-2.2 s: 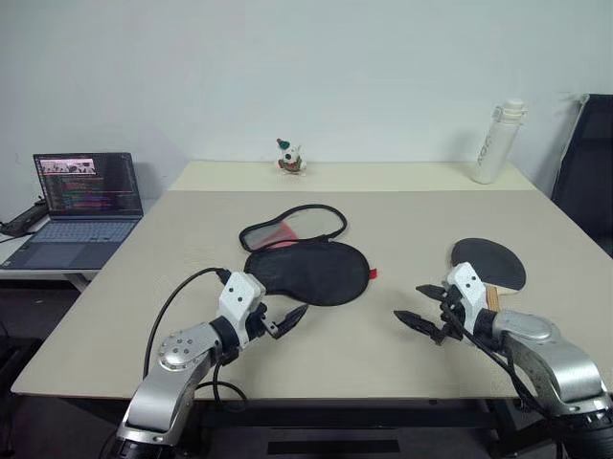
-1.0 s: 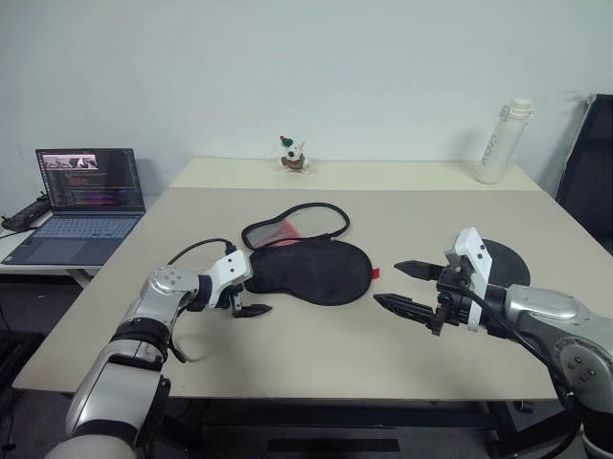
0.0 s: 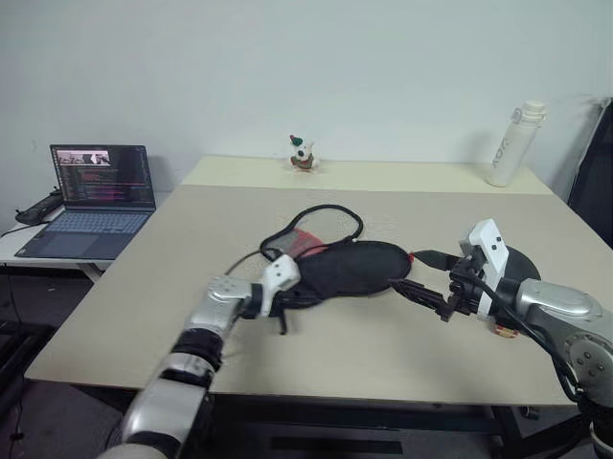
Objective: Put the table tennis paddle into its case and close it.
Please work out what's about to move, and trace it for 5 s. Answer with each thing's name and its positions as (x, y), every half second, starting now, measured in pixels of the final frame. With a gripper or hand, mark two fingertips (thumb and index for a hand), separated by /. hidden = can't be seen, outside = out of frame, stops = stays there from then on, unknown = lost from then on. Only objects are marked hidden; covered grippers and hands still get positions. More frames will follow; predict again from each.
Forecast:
black and red paddle case: (333, 257) (345, 260) (347, 263) (344, 262) (343, 262) (341, 262) (341, 260) (350, 266) (361, 275) stops
table tennis paddle: (504, 281) (495, 277) (488, 273) (486, 272) stops
left gripper: (323, 301)/(317, 289) (326, 305)/(319, 291) (307, 305)/(299, 285) (300, 307)/(293, 286) (292, 303)/(287, 282) (289, 304)/(283, 282) (288, 305)/(283, 283) (292, 304)/(286, 282) (297, 302)/(290, 280) (300, 302)/(294, 280) (314, 298)/(309, 274)
right gripper: (387, 281)/(411, 253) (388, 285)/(415, 266) (388, 290)/(418, 280) (354, 295)/(382, 293) (344, 288)/(370, 284) (346, 302)/(372, 295) (334, 296)/(350, 296) (363, 298)/(373, 298) (402, 304)/(409, 301) (415, 298)/(421, 293) (438, 288)/(455, 280)

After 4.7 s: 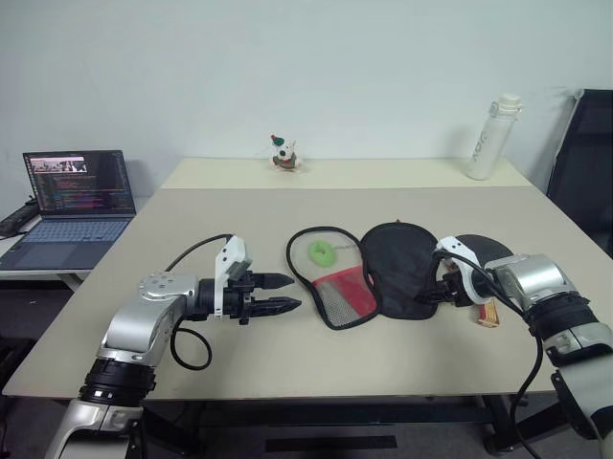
black and red paddle case: (365, 274) (365, 274) (363, 274) (362, 274) (362, 274) (362, 274) (362, 274) (362, 274) (362, 274) (365, 274) (385, 265)
table tennis paddle: (483, 271) (485, 271) (481, 267) (478, 263) (444, 257) (410, 251) (398, 253) (396, 258) (398, 259) (401, 260) (407, 261)
left gripper: (302, 302)/(295, 280) (323, 296)/(319, 270) (324, 294)/(319, 269) (324, 294)/(318, 269) (322, 295)/(316, 270) (321, 296)/(315, 271) (320, 296)/(314, 272) (319, 295)/(313, 270) (295, 280)/(287, 264) (291, 280)/(287, 275) (341, 253)/(338, 249)
right gripper: (414, 298)/(421, 293) (454, 281)/(478, 272) (464, 282)/(482, 277) (471, 282)/(484, 280) (439, 280)/(452, 277) (407, 277)/(420, 275) (395, 279)/(408, 276) (392, 283)/(409, 279) (385, 272)/(417, 250) (396, 273)/(424, 250) (422, 267)/(452, 245)

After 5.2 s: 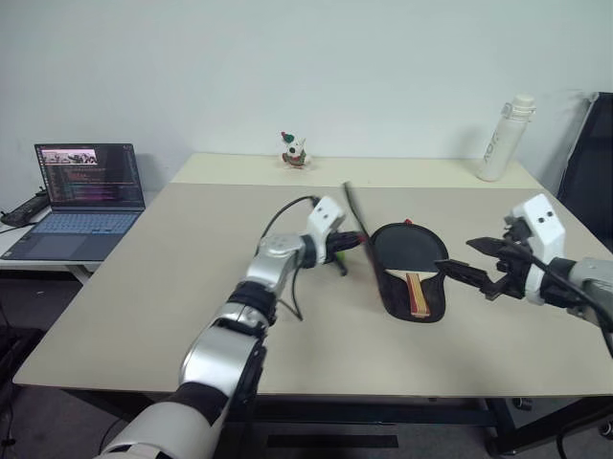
black and red paddle case: (395, 261) (408, 262) (410, 267) (397, 265) (383, 265) (372, 265) (346, 290) (366, 320) (369, 322) stops
table tennis paddle: (410, 261) (409, 260) (411, 261) (398, 260) (384, 259) (372, 260) (346, 282) (365, 309) (368, 311) stops
green ring zipper charm: (332, 251) hidden (332, 251) (322, 252) (310, 254) (302, 254) (282, 266) (290, 270) (292, 270) stops
left gripper: (366, 239)/(363, 234) (389, 237)/(385, 232) (326, 259)/(324, 255) (325, 257)/(323, 253) (322, 255)/(320, 251) (305, 279)/(303, 275) (315, 308)/(314, 304) (320, 321)/(319, 317) (321, 323)/(320, 319) (314, 317)/(313, 313) (301, 281)/(292, 273)
right gripper: (434, 263)/(466, 242) (442, 262)/(473, 243) (424, 273)/(450, 251) (410, 277)/(430, 262) (393, 278)/(403, 273) (380, 281)/(385, 277) (355, 306)/(360, 302) (378, 337)/(383, 333) (382, 339)/(387, 335) (385, 328)/(415, 319) (348, 294)/(373, 272)

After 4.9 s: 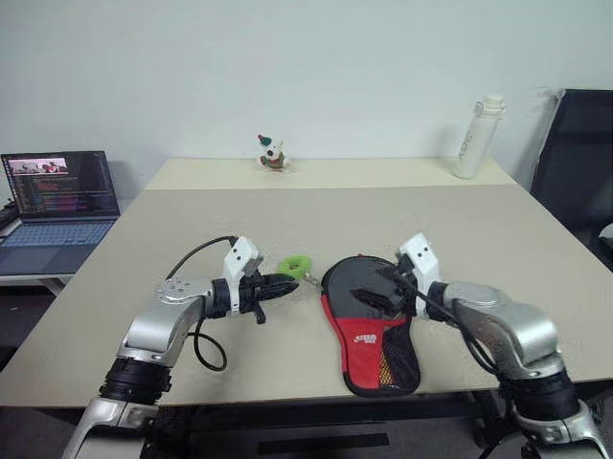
black and red paddle case: (371, 323) (371, 323) (371, 323) (370, 323) (366, 323) (358, 322) (364, 324) (369, 326) stops
green ring zipper charm: (295, 269) (295, 269) (296, 267) (296, 265) (296, 254) (296, 248) hidden hidden hidden hidden (413, 277)
white handheld controller: hidden hidden hidden hidden hidden hidden hidden (31, 206) (28, 225) (9, 240) hidden
left gripper: (300, 284)/(295, 278) (305, 268)/(280, 253) (302, 273)/(284, 264) (297, 273)/(290, 268) (296, 260)/(289, 256) (303, 256)/(297, 251) (336, 263)/(330, 259) (369, 271)/(364, 268) (391, 273)/(387, 269) (404, 268)/(396, 263) (388, 245)/(367, 239)
right gripper: (351, 292)/(375, 271) (338, 301)/(362, 278) (342, 302)/(368, 280) (335, 303)/(360, 280) (328, 313)/(352, 291) (323, 322)/(349, 301) (322, 332)/(349, 312) (321, 342)/(349, 323) (320, 345)/(348, 325) (323, 348)/(349, 326) (340, 351)/(368, 325)
human hand: outside outside outside outside outside outside outside (40, 180)/(58, 202) (33, 203)/(60, 219) (10, 217)/(53, 227) outside

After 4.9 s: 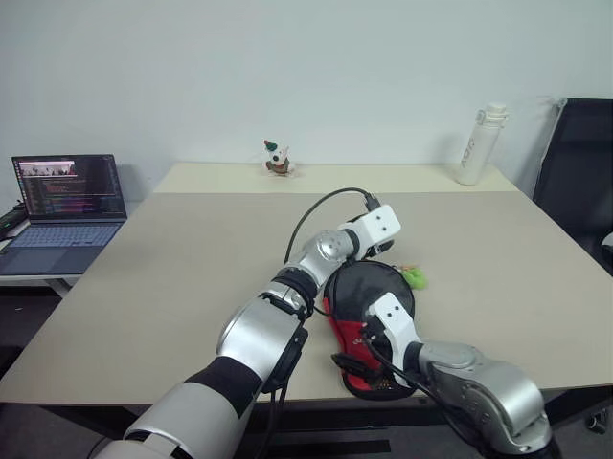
green ring zipper charm: (413, 277) (415, 277) (411, 276) (409, 275) (408, 274) (415, 276) (428, 310) (434, 371) (439, 433) (431, 435) (417, 421)
left gripper: (394, 243)/(373, 239) (368, 256)/(347, 239) (370, 283)/(353, 258) (374, 304)/(359, 276) (373, 312)/(359, 283) (378, 317)/(365, 287) (383, 320)/(370, 288) (386, 321)/(373, 289) (390, 322)/(376, 290) (377, 313)/(362, 282) (354, 298)/(338, 268)
right gripper: (331, 357)/(360, 331) (376, 328)/(402, 304) (413, 303)/(438, 283) (416, 291)/(435, 273) (408, 284)/(419, 273) (417, 284)/(423, 278) (431, 315)/(436, 310) (437, 375)/(442, 369) (442, 435)/(448, 428) (433, 390)/(440, 379) (413, 298)/(424, 280)

